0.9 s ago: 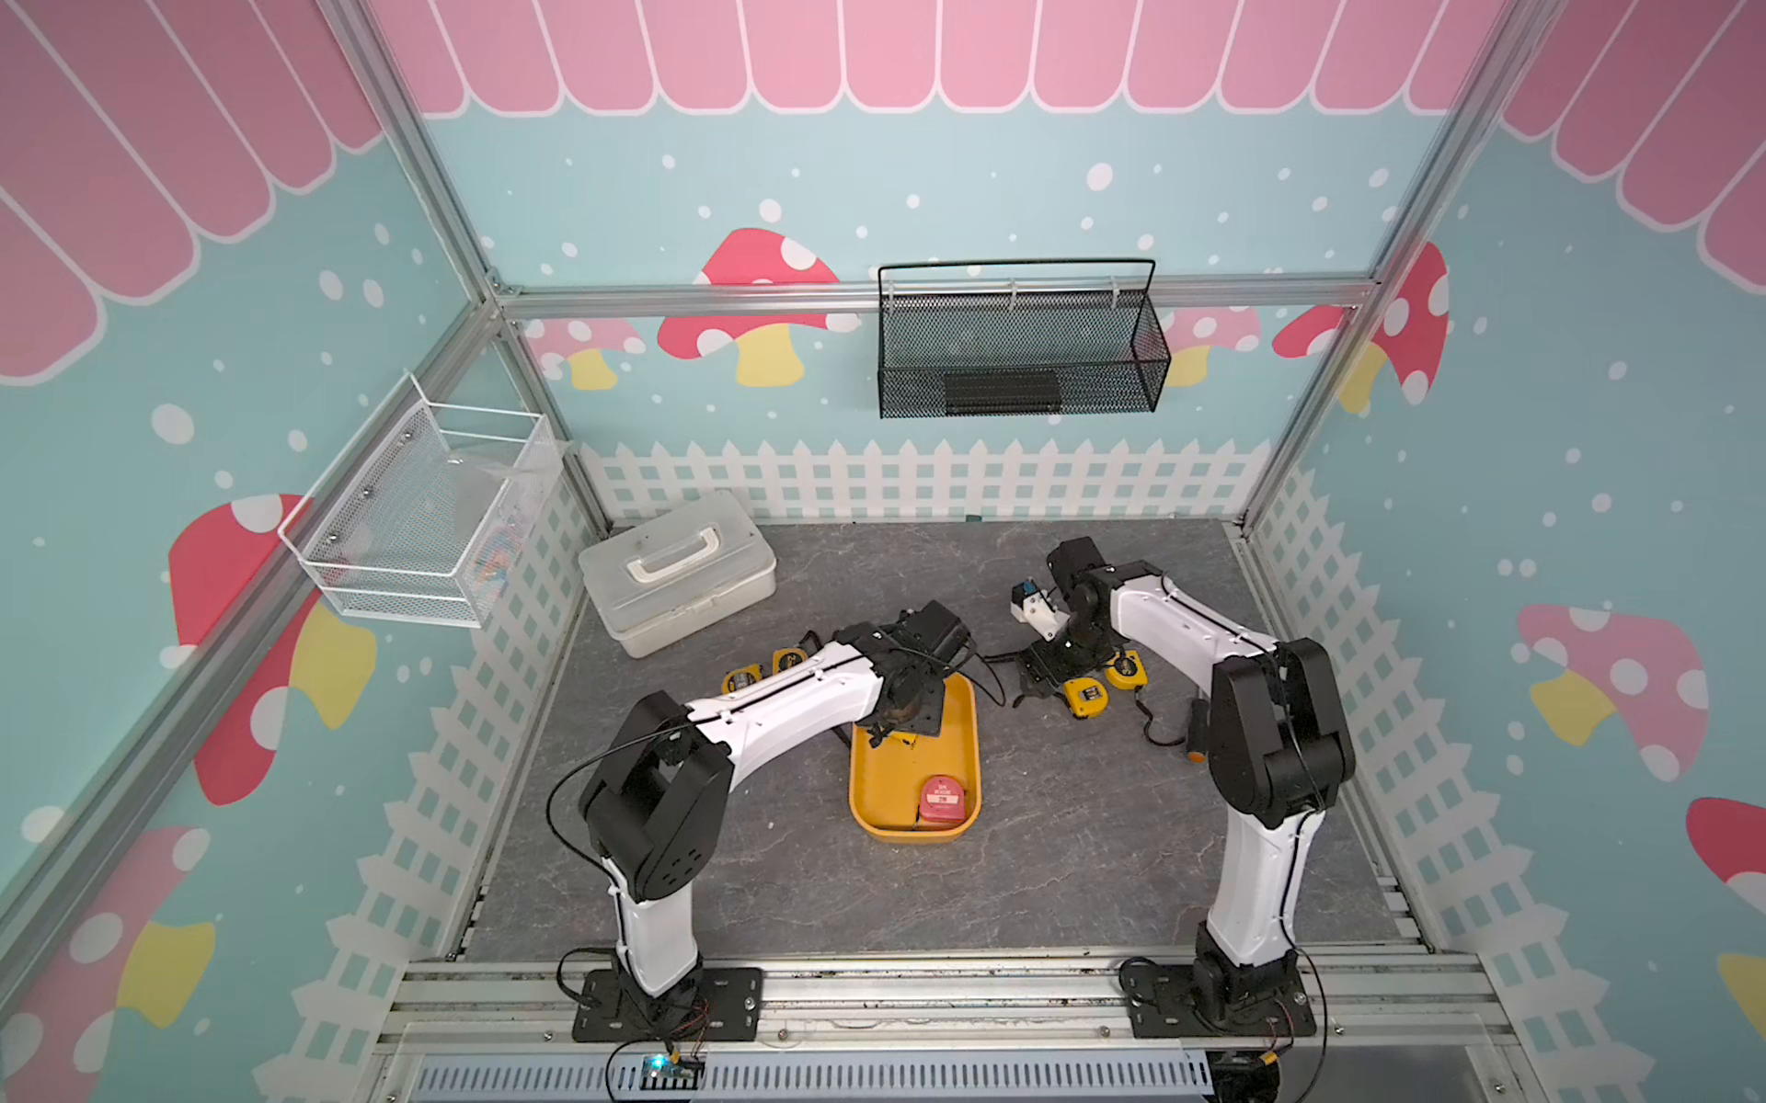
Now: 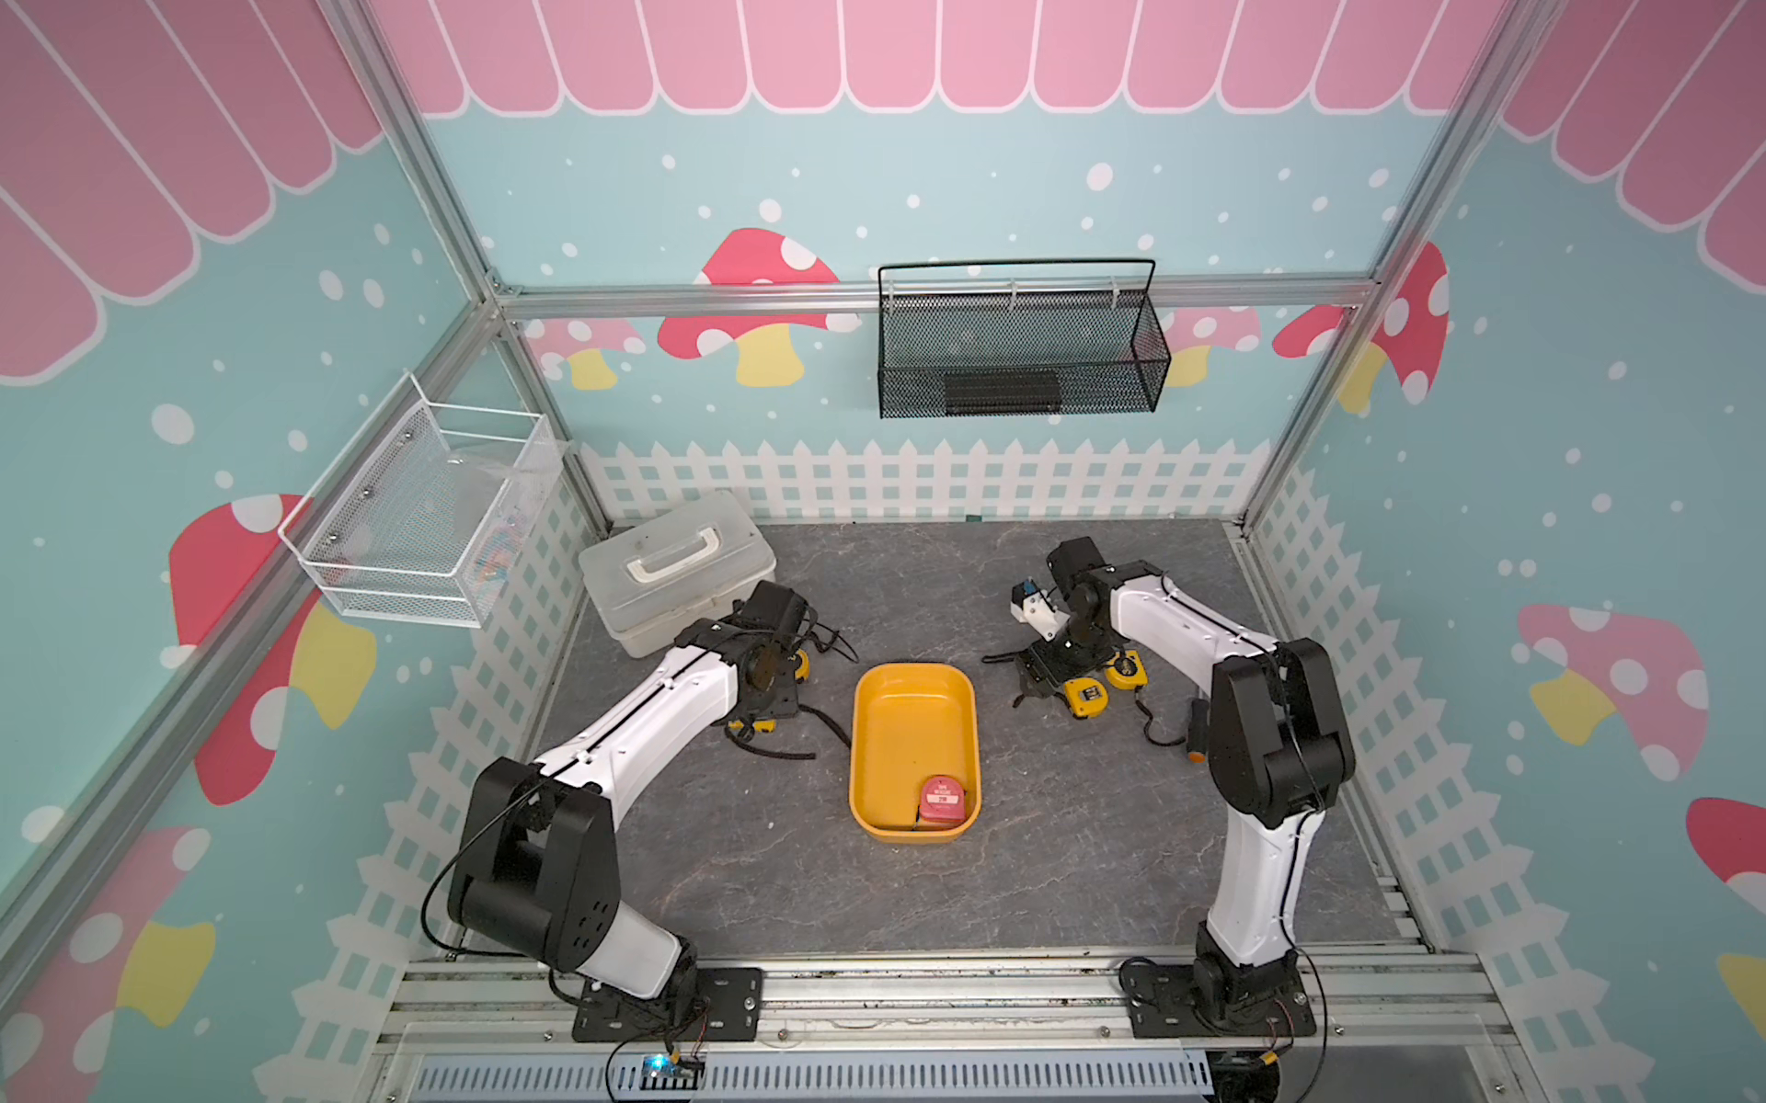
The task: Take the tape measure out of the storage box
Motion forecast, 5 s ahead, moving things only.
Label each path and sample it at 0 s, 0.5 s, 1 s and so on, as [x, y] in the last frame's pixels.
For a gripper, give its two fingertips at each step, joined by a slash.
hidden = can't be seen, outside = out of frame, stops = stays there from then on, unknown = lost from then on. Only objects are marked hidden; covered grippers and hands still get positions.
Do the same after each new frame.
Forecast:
robot's left gripper: [733, 707]/[777, 702] [721, 740]/[765, 735] [728, 747]/[770, 743] [728, 736]/[770, 729] [724, 734]/[772, 725] [718, 727]/[771, 716] [703, 701]/[761, 687] stops
robot's right gripper: [1026, 691]/[1068, 667] [1024, 691]/[1067, 668] [1025, 691]/[1067, 668] [1025, 691]/[1068, 668] [1025, 691]/[1068, 668] [1023, 688]/[1064, 660] [949, 766]/[965, 707] [935, 825]/[939, 763] [944, 822]/[947, 765] [935, 792]/[938, 737] [938, 789]/[940, 745]

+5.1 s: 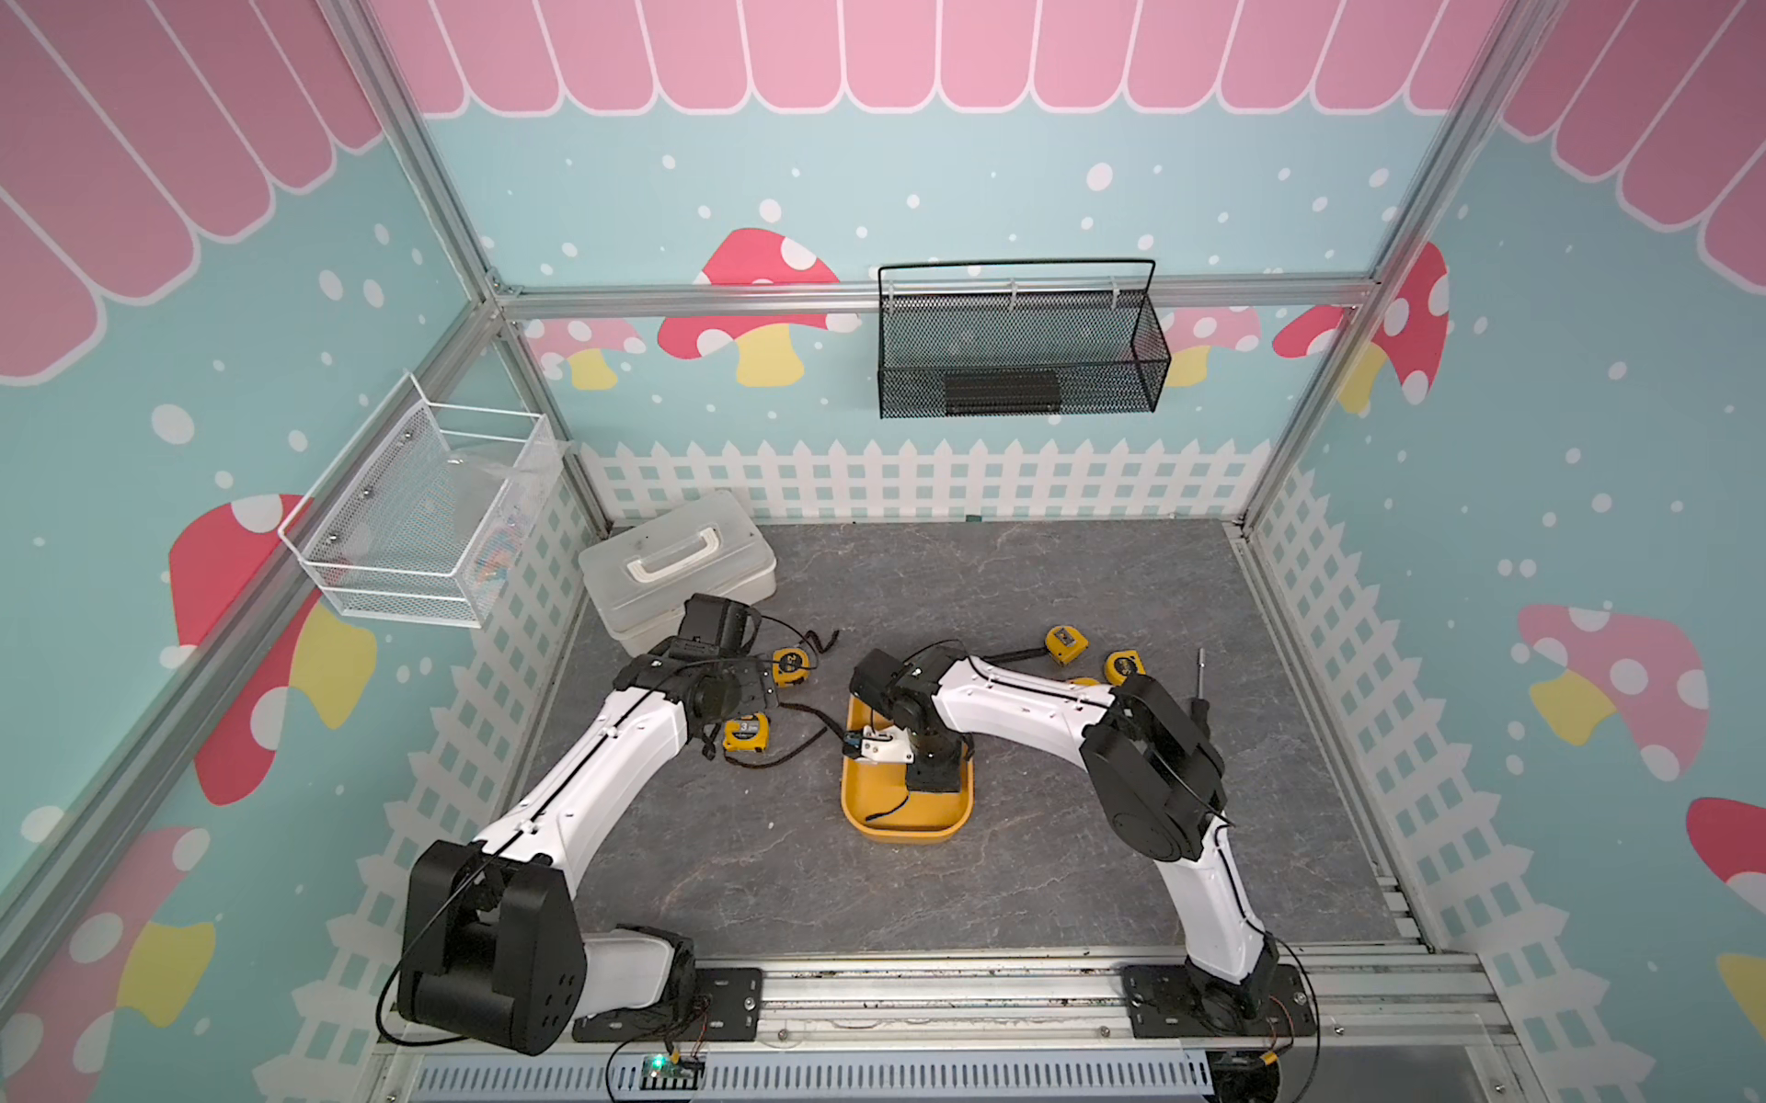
robot's left gripper: [701, 701]/[761, 686] [701, 705]/[761, 689] [702, 706]/[762, 690] [706, 704]/[765, 689] [709, 706]/[768, 691] [709, 706]/[768, 691] [711, 704]/[770, 690] [710, 703]/[769, 689] [691, 677]/[757, 662] [650, 671]/[721, 652] [659, 673]/[726, 657]
robot's right gripper: [938, 788]/[940, 748] [941, 784]/[944, 746] [945, 738]/[953, 700] [1009, 713]/[1024, 679] [1056, 735]/[1077, 706] [1064, 758]/[1085, 731] [1064, 759]/[1087, 732] [1063, 761]/[1098, 721] [1052, 679]/[1108, 635] [1103, 660]/[1171, 643] [1143, 675]/[1214, 674]

